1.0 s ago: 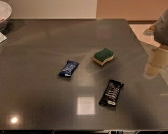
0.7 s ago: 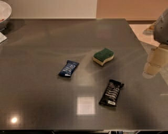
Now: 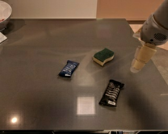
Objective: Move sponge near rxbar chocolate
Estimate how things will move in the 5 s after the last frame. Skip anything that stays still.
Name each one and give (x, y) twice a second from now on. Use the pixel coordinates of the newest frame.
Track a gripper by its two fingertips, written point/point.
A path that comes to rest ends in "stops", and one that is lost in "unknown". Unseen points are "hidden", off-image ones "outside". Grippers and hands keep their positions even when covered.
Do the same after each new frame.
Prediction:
green and yellow sponge: (104, 57) (104, 57) (104, 57) (104, 57) (104, 57) (103, 57) (104, 56) (108, 56) (114, 58) (119, 62) (122, 68)
robot gripper: (134, 70)/(134, 36) (126, 68)/(127, 38) (118, 66)/(121, 42) (112, 66)/(115, 45) (108, 65)/(111, 48) (107, 62)/(109, 50) (108, 60)/(111, 49) (113, 61)/(115, 49) (120, 63)/(122, 50) (125, 67)/(127, 54) (126, 71)/(131, 51)

